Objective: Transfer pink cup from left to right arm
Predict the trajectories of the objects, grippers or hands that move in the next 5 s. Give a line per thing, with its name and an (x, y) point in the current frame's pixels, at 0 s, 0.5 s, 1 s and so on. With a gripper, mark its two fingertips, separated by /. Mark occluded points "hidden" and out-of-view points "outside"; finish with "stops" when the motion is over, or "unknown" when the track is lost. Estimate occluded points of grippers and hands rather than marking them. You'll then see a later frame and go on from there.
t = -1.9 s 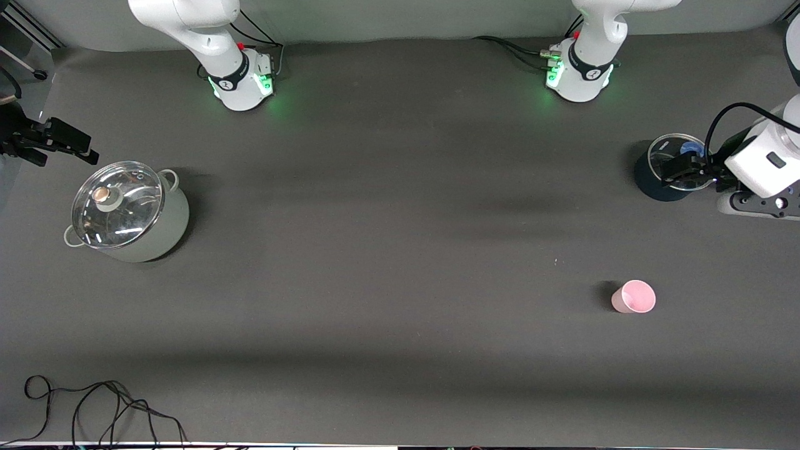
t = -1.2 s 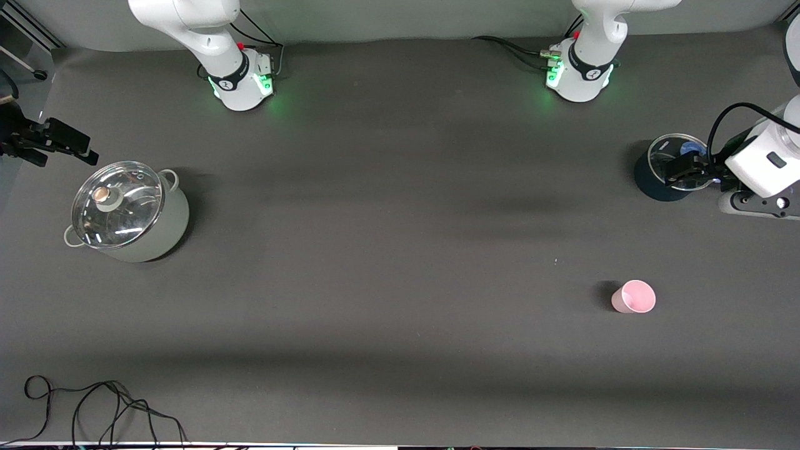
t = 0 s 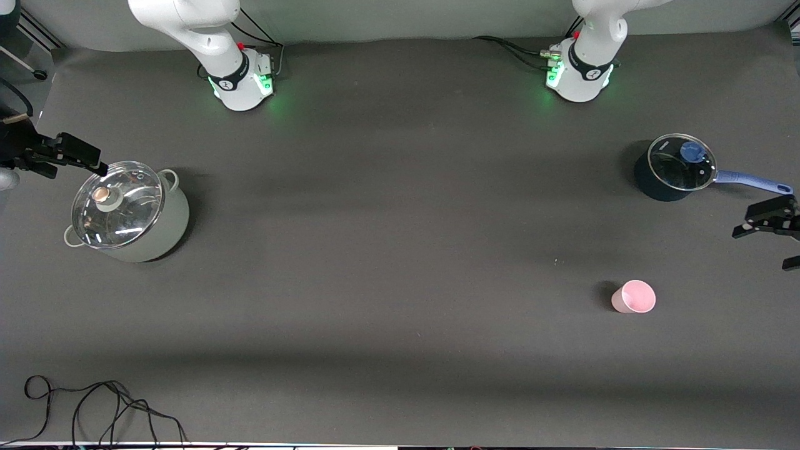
pink cup: (634, 297) (634, 297) (634, 297) (634, 297) (634, 297) (634, 297) (634, 297) (634, 298) (638, 302) (645, 310) (621, 297)
robot's left gripper: (735, 234)/(781, 264) (748, 250)/(775, 288) (718, 262)/(735, 301) (680, 266)/(696, 301) (664, 272)/(682, 305) (643, 281)/(661, 314) (624, 287)/(641, 319) (617, 289)/(633, 319) (618, 294)/(629, 316) (635, 304)/(648, 328) (608, 290)/(623, 316)

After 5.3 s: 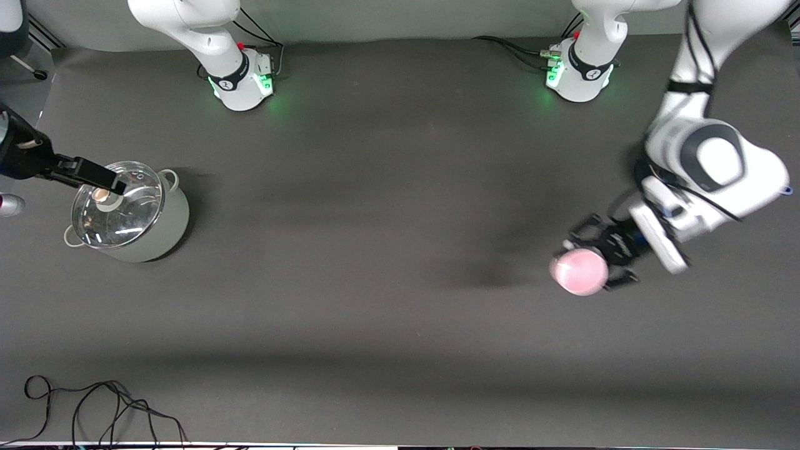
pink cup: (579, 271) (479, 217) (414, 193) (391, 191) (388, 193) (387, 192) (387, 192) (387, 192) (383, 194) (355, 207) (286, 225)
robot's left gripper: (557, 260)/(573, 287) (463, 209)/(477, 237) (401, 185)/(417, 211) (383, 191)/(399, 217) (381, 189)/(397, 215) (382, 190)/(398, 216) (382, 190)/(399, 216) (380, 189)/(397, 214) (381, 187)/(404, 219) (396, 198)/(426, 234) (452, 231)/(478, 269)
robot's right gripper: (81, 183)/(122, 190) (163, 158)/(194, 181) (245, 150)/(265, 187) (296, 134)/(317, 172) (343, 131)/(370, 164) (360, 152)/(385, 182) (373, 169)/(383, 182) (378, 176)/(380, 178) (375, 178)/(376, 180) (350, 196)/(352, 198) (271, 216)/(273, 217)

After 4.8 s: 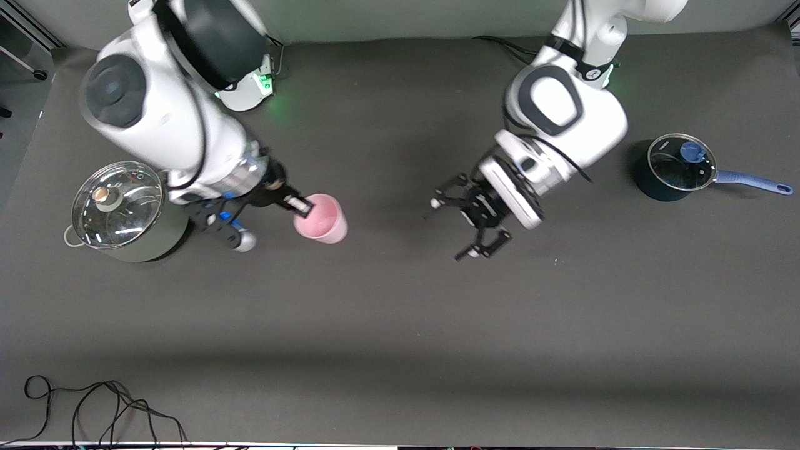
pink cup: (321, 219) (241, 228) (204, 234) (211, 246) (218, 255) stops
robot's left gripper: (427, 221)/(456, 259) (491, 221)/(508, 259) (588, 187)/(604, 223) (651, 174)/(684, 201) (693, 175)/(739, 188) (696, 189)/(748, 194) (677, 202)/(729, 207) (667, 198)/(718, 204) stops
robot's right gripper: (304, 210)/(306, 211) (220, 225)/(222, 226) (180, 230)/(182, 230) (196, 246)/(197, 246) (204, 253)/(205, 254) (200, 255)/(213, 257) (169, 247)/(201, 251) (113, 227)/(150, 230) (58, 199)/(103, 202) (43, 194)/(87, 198) (40, 193)/(83, 197)

